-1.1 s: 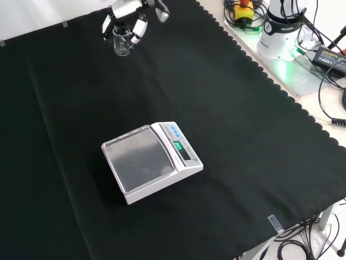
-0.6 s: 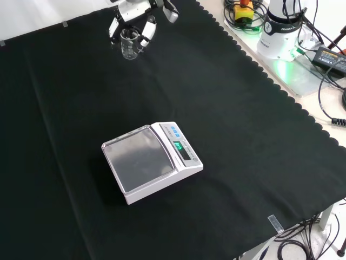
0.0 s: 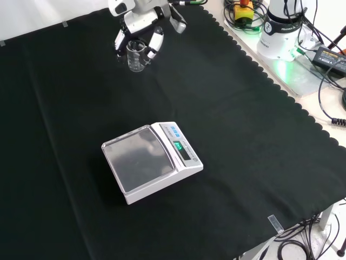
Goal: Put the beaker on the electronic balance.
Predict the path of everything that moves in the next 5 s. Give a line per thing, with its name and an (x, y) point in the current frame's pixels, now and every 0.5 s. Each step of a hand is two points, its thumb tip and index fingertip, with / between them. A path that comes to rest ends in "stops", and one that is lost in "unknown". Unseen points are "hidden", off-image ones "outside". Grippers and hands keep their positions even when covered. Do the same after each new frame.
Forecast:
clear glass beaker: (136, 56) (127, 55) (119, 65) (116, 76) (122, 90) (127, 104) (131, 117) (134, 128) (138, 145) (138, 151) (137, 151)
white robot hand: (144, 61)/(122, 59) (136, 59)/(113, 59) (128, 69)/(104, 69) (127, 81)/(102, 82) (133, 94)/(108, 97) (139, 108)/(114, 112) (143, 120)/(118, 126) (146, 132)/(122, 138) (150, 149)/(126, 155) (151, 155)/(126, 161) (149, 154)/(125, 161)

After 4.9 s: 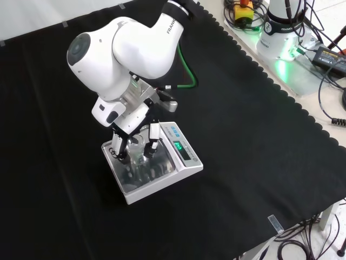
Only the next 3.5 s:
white robot hand: (148, 153)/(124, 160) (151, 159)/(127, 165) (151, 159)/(126, 165) (151, 159)/(126, 164) (152, 156)/(124, 158) (151, 148)/(119, 150) (149, 135)/(114, 136) (152, 117)/(115, 115)

